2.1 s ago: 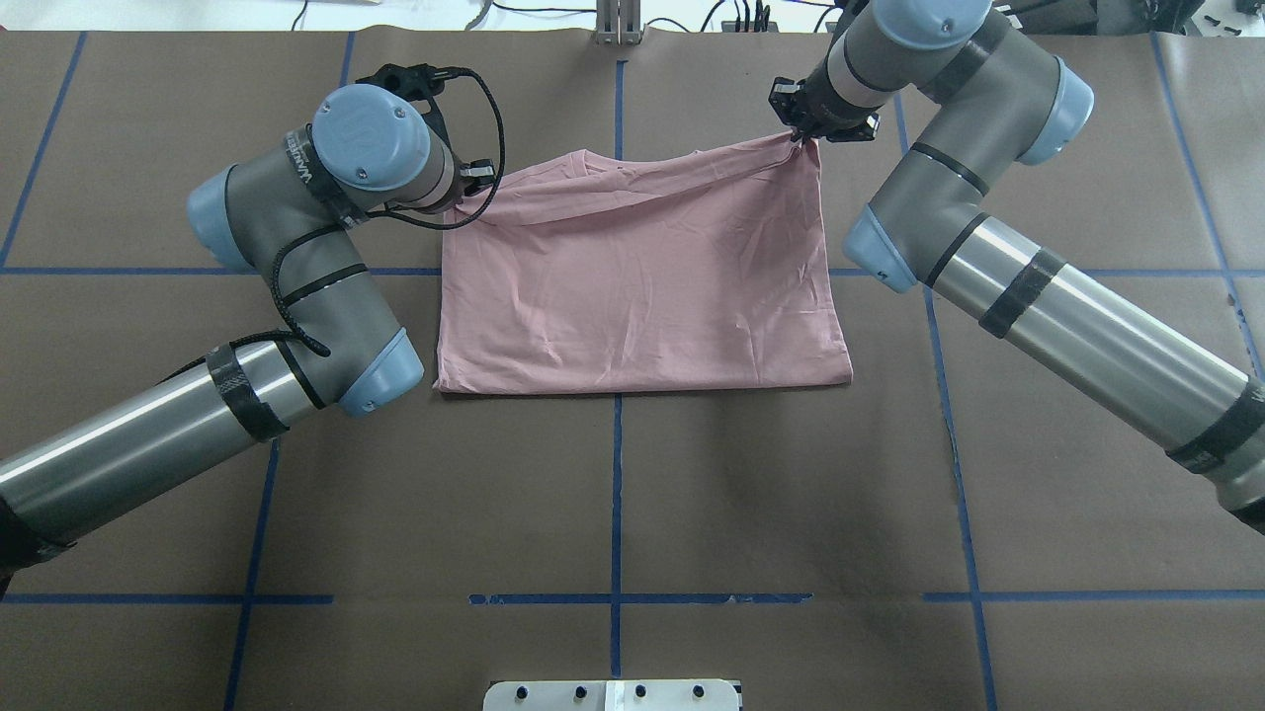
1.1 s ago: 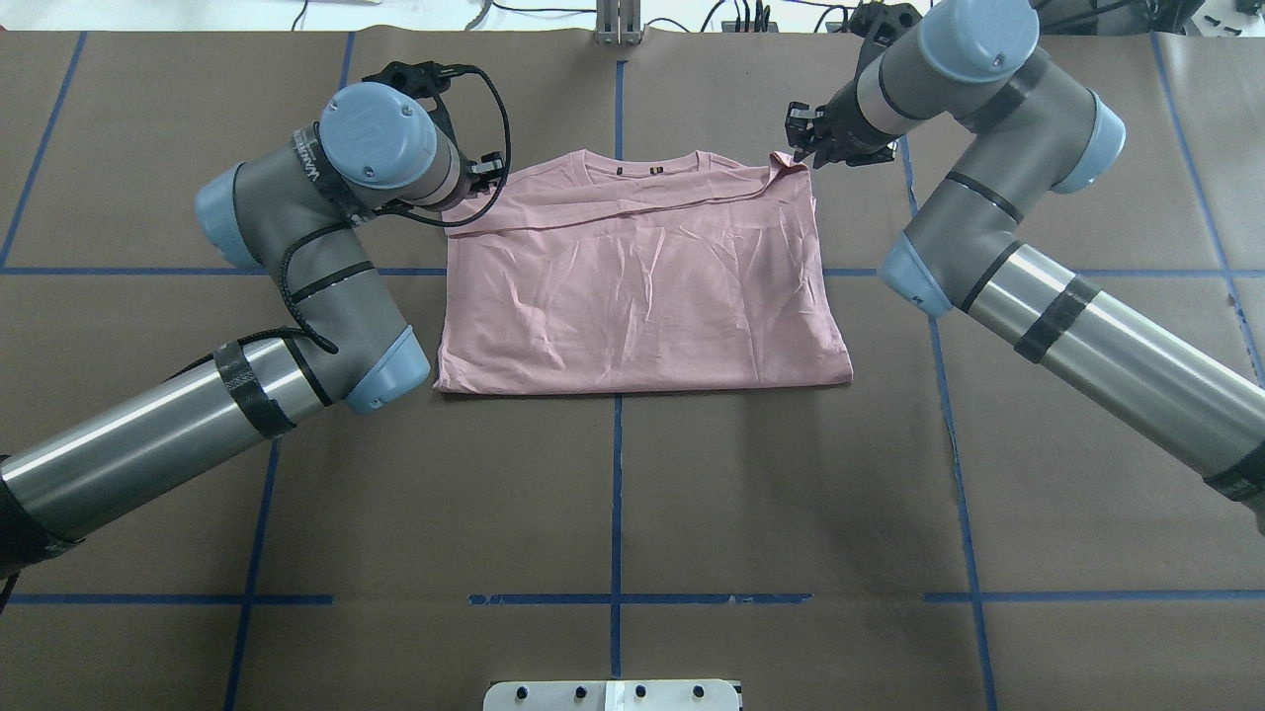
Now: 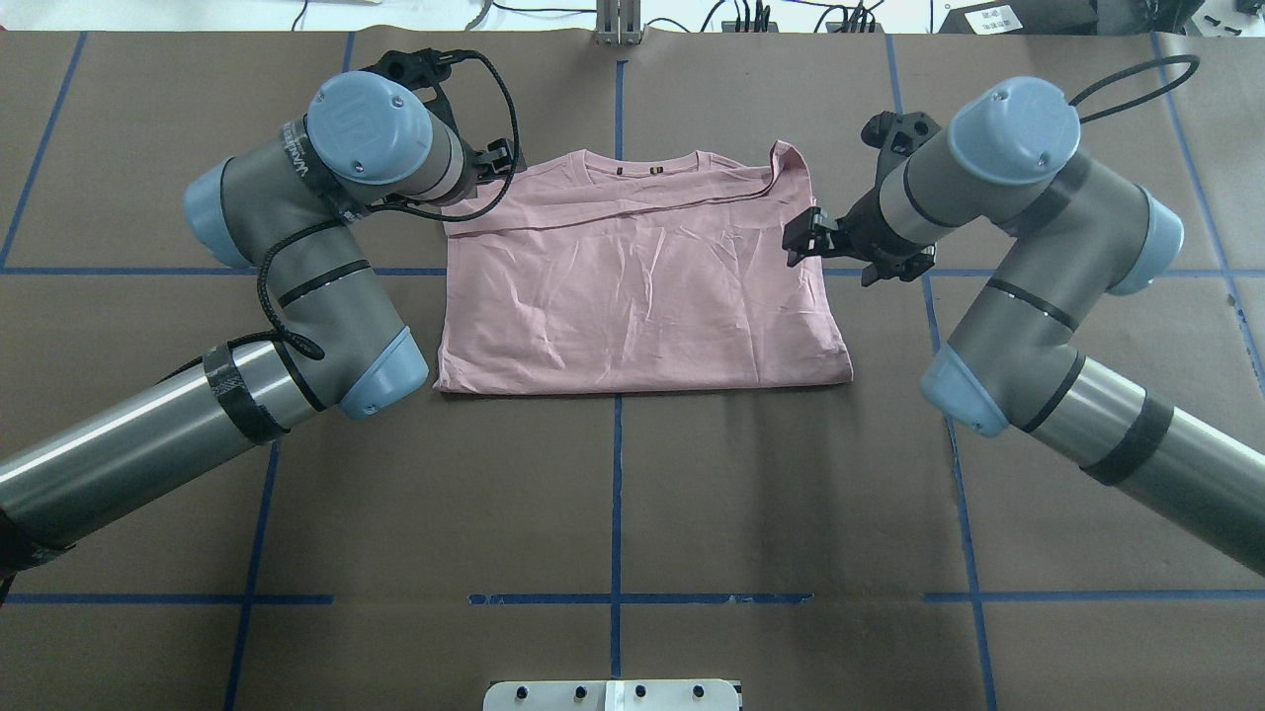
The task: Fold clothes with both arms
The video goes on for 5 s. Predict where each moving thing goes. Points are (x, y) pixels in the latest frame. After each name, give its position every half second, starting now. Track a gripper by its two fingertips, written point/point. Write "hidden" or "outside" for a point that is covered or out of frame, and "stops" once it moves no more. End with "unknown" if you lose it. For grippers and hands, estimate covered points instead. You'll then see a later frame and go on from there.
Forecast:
pink shirt: (640, 278) (640, 278) (640, 278) (640, 278) (640, 278) (668, 303) (715, 363) (763, 442) (783, 474) stops
robot's left gripper: (442, 195)/(510, 174) (446, 198)/(514, 175) (449, 204)/(517, 180) (438, 210)/(506, 187) (440, 215)/(508, 192) (442, 215)/(510, 192) (444, 212)/(513, 188) (459, 217)/(529, 194) (502, 358)/(570, 324) (527, 472)/(592, 434) (528, 480)/(589, 445)
robot's right gripper: (791, 261)/(859, 278) (779, 343)/(850, 352) (797, 360)/(867, 368) (805, 364)/(861, 369) (832, 365)/(835, 365) (869, 398)/(869, 398) (921, 539)/(921, 539) outside (815, 623)/(881, 622) (789, 531)/(871, 542) (789, 517)/(871, 529)

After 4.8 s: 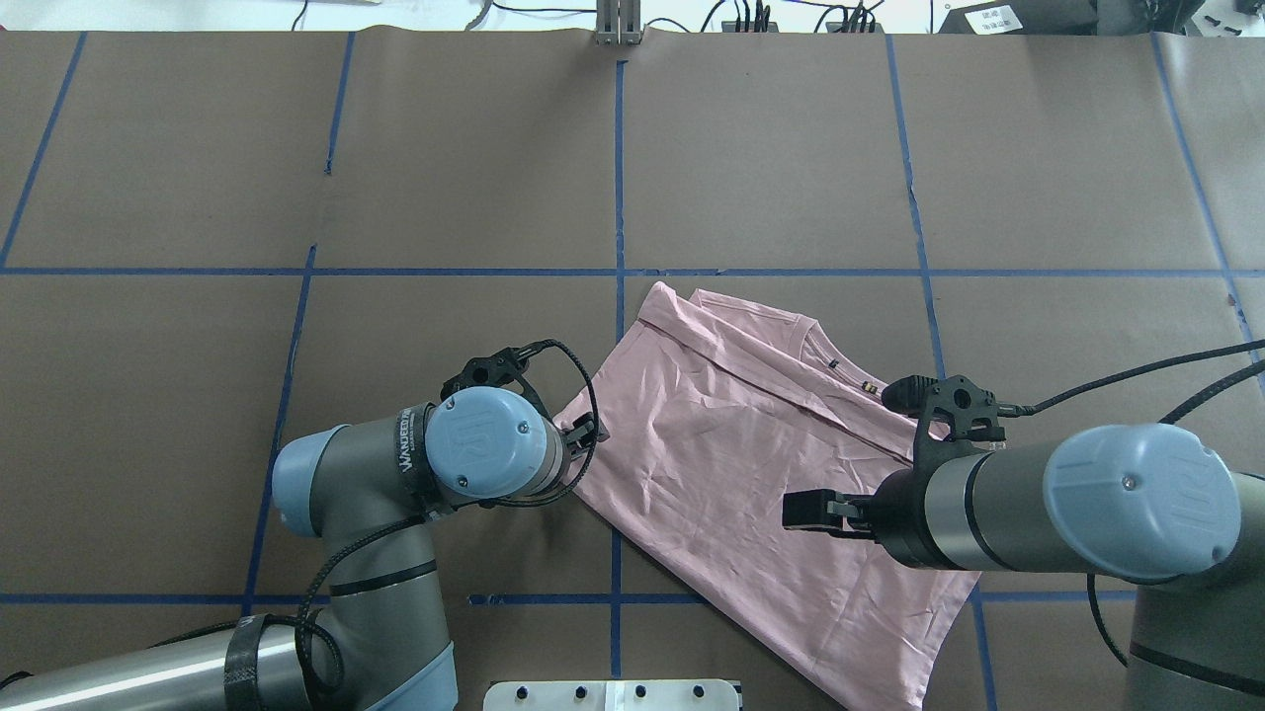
pink shirt: (783, 474) (783, 474) (782, 474) (779, 472) (722, 444) (664, 380) (632, 328) stops
robot's left gripper: (528, 481)/(591, 445) (527, 472)/(584, 439) (536, 460)/(574, 438) (550, 436)/(550, 435) (522, 341)/(523, 341) (533, 194)/(534, 194) (535, 142)/(537, 142) (520, 148)/(562, 130) (481, 226)/(540, 195) (456, 383)/(517, 342) (475, 507)/(535, 458)
robot's right gripper: (788, 519)/(871, 532) (789, 515)/(872, 528) (791, 512)/(873, 525) (794, 508)/(876, 521) (796, 503)/(878, 518) (799, 497)/(881, 512) (798, 496)/(880, 511) (800, 496)/(882, 511) (805, 483)/(887, 499) (813, 464)/(895, 482) (816, 460)/(897, 478)

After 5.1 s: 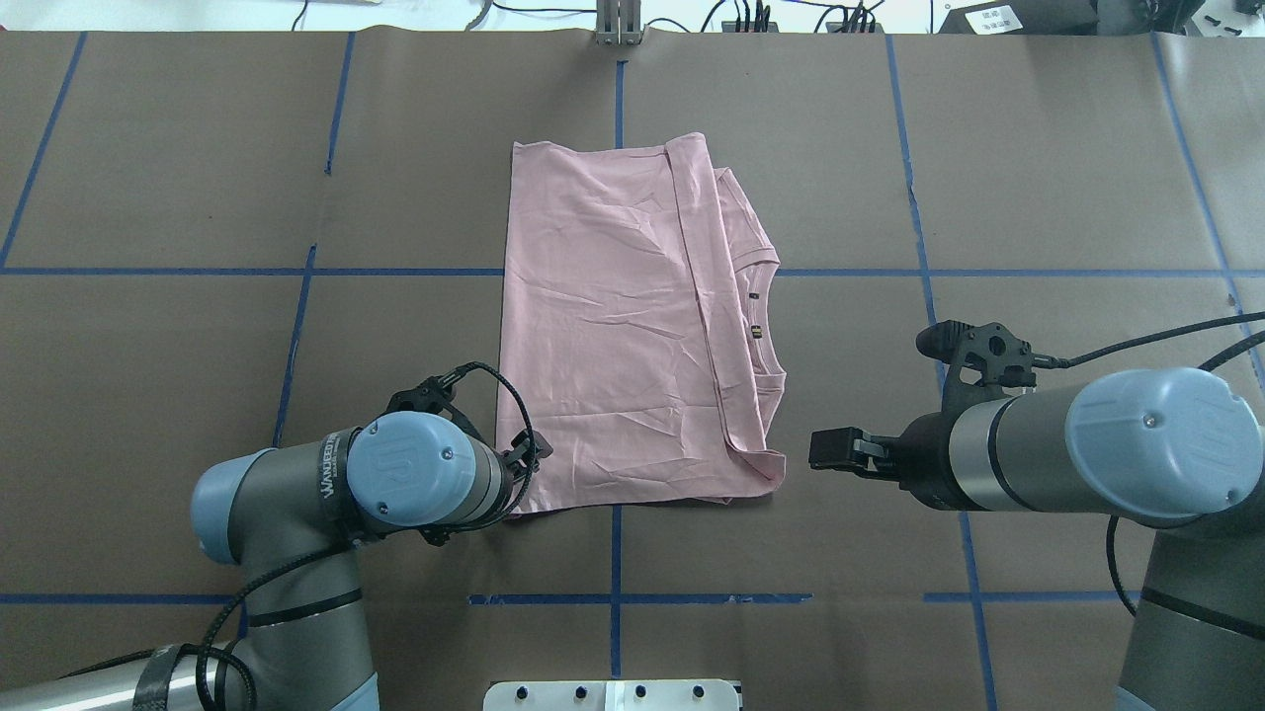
robot's left gripper: (477, 513)/(537, 465) (485, 538)/(545, 489) (492, 538)/(545, 495) (508, 520)/(532, 499) (524, 500)/(526, 499) stops
robot's right gripper: (816, 459)/(897, 478) (816, 458)/(897, 477) (816, 457)/(897, 475) (817, 455)/(898, 474) (822, 456)/(903, 476) (775, 441)/(853, 472) (738, 448)/(810, 481) (707, 447)/(776, 482) (710, 449)/(776, 488) (713, 452)/(778, 490) (725, 464)/(759, 484)

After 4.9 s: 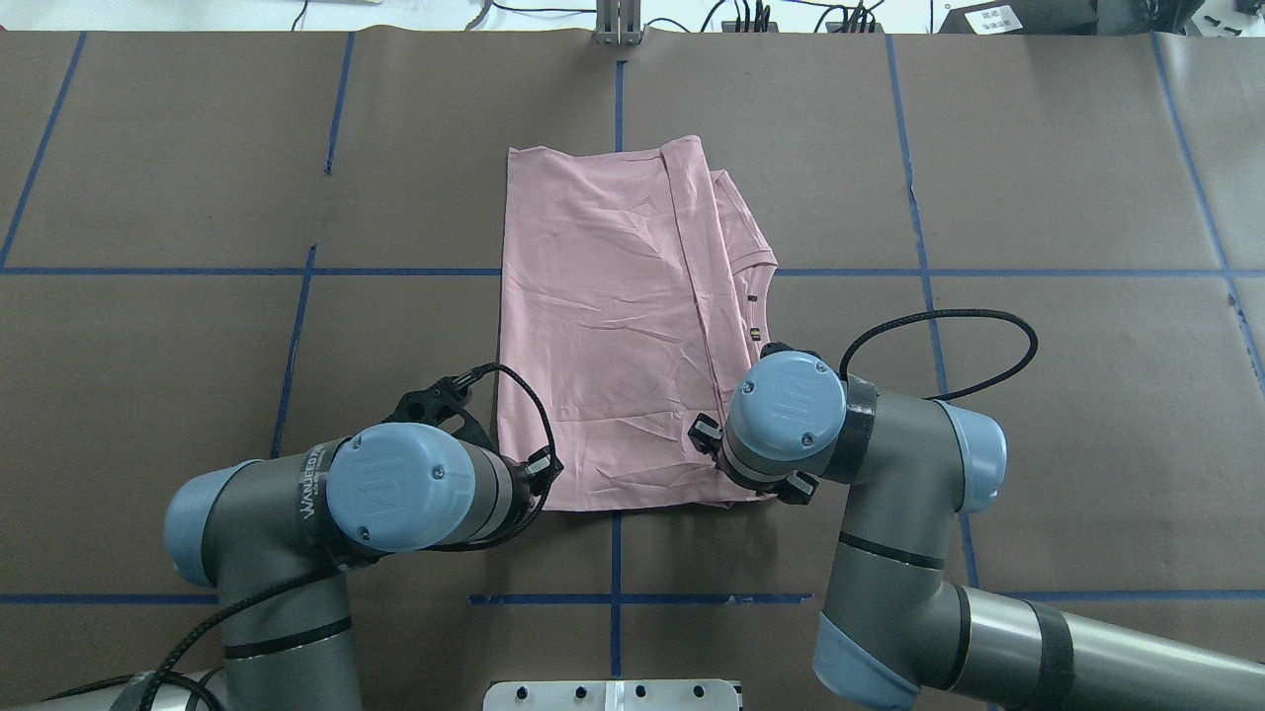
pink shirt: (629, 330) (629, 330) (629, 330) (629, 330) (629, 330) (629, 330) (630, 331) (630, 332) (630, 336) (629, 347) (620, 381)
robot's left gripper: (531, 499)/(532, 498) (531, 500)/(533, 499) (531, 500)/(533, 498) (530, 499)/(532, 498) (530, 499)/(532, 498) (530, 499)/(532, 498) (529, 499)/(531, 498) (530, 499)/(531, 498) (532, 499)/(534, 498) (534, 502)/(535, 501) (537, 571)/(539, 570)
robot's right gripper: (722, 462)/(763, 486) (739, 474)/(740, 474) (725, 466)/(753, 483) (709, 456)/(773, 493) (712, 460)/(777, 498) (713, 462)/(776, 498) (724, 471)/(761, 492) (732, 476)/(749, 485) (729, 476)/(732, 478) (717, 475)/(719, 477) (727, 508)/(729, 510)

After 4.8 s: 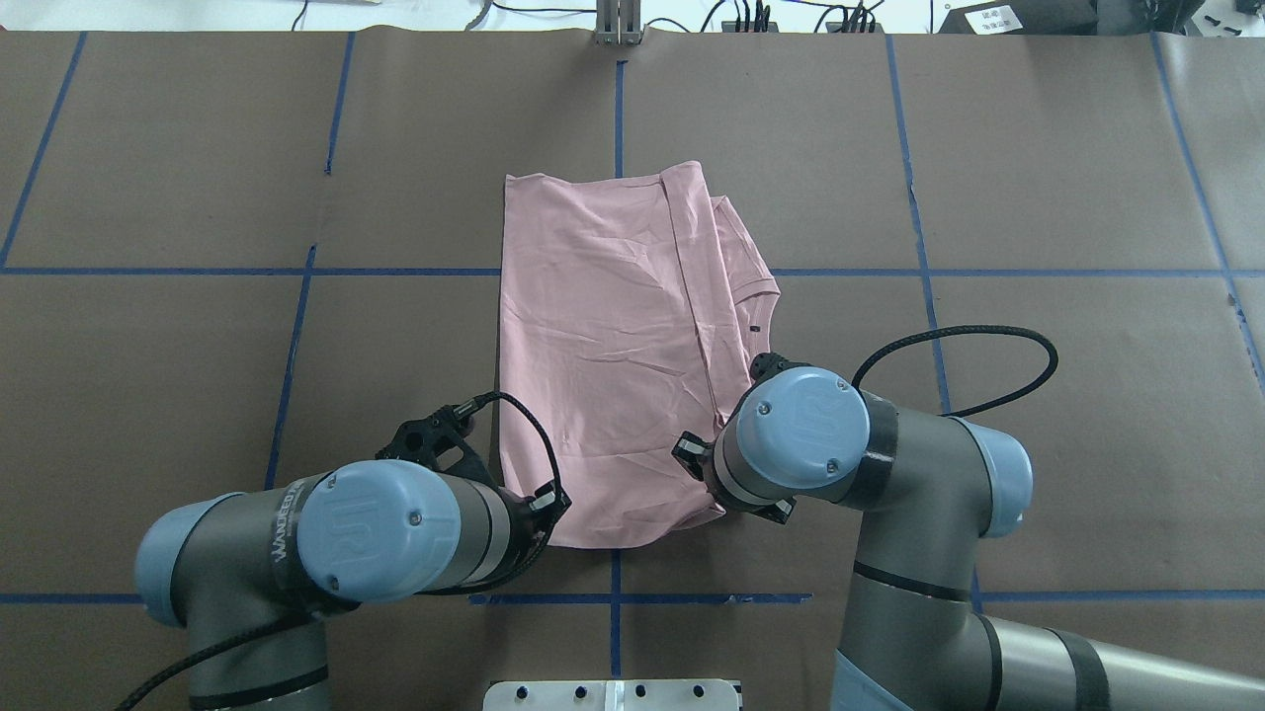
pink shirt: (627, 357) (611, 417) (606, 422) (608, 396) (610, 370) (603, 346) stops
robot's left gripper: (539, 534)/(541, 533) (535, 630)/(537, 629) (525, 582)/(526, 580) (526, 491)/(527, 490) (524, 409)/(526, 408) (483, 267)/(497, 255) (435, 243)/(491, 200) (379, 180)/(441, 140) (161, 82)/(239, 67) outside/(5, 92) outside
robot's right gripper: (717, 489)/(720, 491) (727, 537)/(730, 538) (716, 527)/(719, 529) (685, 440)/(688, 442) (681, 366)/(684, 368) (643, 236)/(656, 246) (648, 154)/(703, 193) (702, 100)/(765, 133) (937, 74)/(1015, 77) (1217, 138)/outside outside

